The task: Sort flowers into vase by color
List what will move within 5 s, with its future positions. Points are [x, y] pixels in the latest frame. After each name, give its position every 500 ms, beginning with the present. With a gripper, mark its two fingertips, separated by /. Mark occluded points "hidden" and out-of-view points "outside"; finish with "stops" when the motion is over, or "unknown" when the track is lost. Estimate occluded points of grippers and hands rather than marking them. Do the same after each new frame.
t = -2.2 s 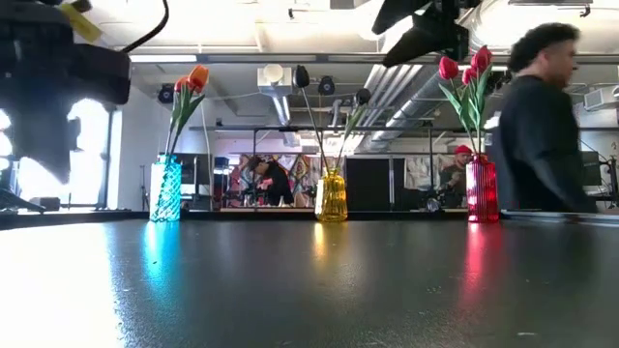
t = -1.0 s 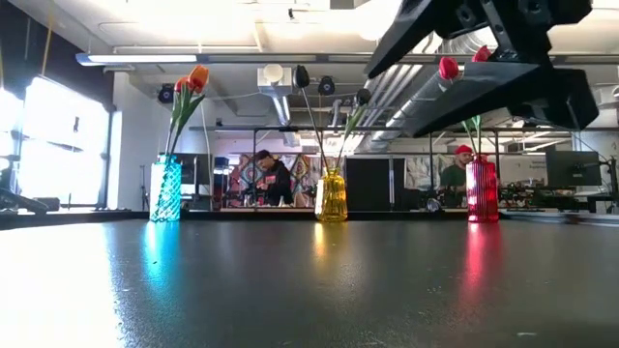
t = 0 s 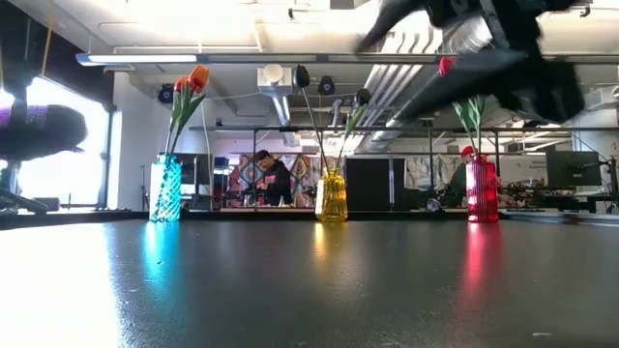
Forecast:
black tulip with green stem: [14, 137] [158, 34] [230, 24] [251, 29] [306, 77] [348, 82] [358, 75] [347, 104] [352, 122] stops
left gripper: outside [255, 0]/[251, 3] [266, 0]/[262, 4] [283, 0]/[280, 5] [271, 42]/[260, 61] [268, 85]/[257, 100] [280, 98]/[270, 109] [279, 101]/[270, 111] [278, 94]/[270, 105] [269, 30]/[265, 43] [271, 11]/[269, 16]
right gripper: [356, 51]/[399, 119] [287, 0]/[286, 15] [266, 0]/[266, 2] [271, 0]/[272, 5] [306, 27]/[308, 34] [345, 43]/[348, 48] [357, 40]/[360, 44] [345, 64]/[349, 69] [340, 46]/[357, 56] [360, 17]/[372, 32] [368, 0]/[368, 5]

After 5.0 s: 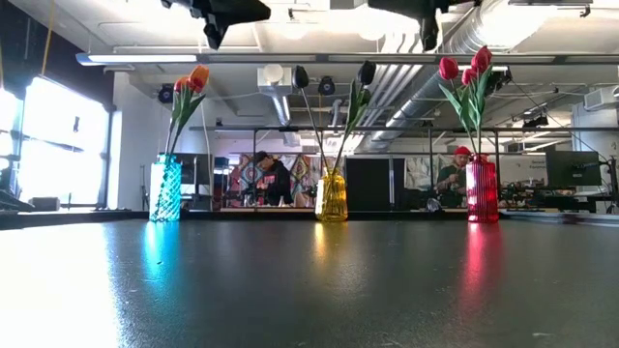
left gripper: [271, 11]/[269, 16] [276, 24]/[274, 29] [246, 30]/[244, 36] [224, 70]/[223, 74] [212, 64]/[211, 68] [200, 58]/[199, 62] [186, 48]/[185, 53] [171, 40]/[170, 46] [156, 36]/[155, 41] [150, 35]/[149, 40] [150, 41]/[149, 46]
right gripper: [368, 0]/[368, 5] [411, 44]/[410, 49] [432, 0]/[432, 0] [455, 12]/[455, 17] [462, 7]/[462, 13] [470, 3]/[470, 9] [481, 10]/[481, 16] [490, 16]/[491, 21] [497, 14]/[498, 20] [497, 19]/[498, 25] [492, 32]/[493, 37]

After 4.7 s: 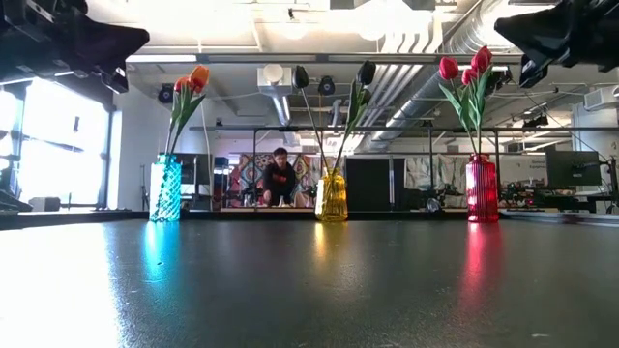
left gripper: [150, 35]/[149, 40] [150, 44]/[149, 50] [153, 48]/[152, 53] [155, 56]/[154, 61] [153, 64]/[152, 69] [156, 76]/[155, 81] stops
right gripper: [494, 23]/[495, 28] [490, 38]/[491, 43] [489, 43]/[490, 48] [487, 55]/[488, 61] [486, 68]/[487, 73] [488, 75]/[489, 82] stops

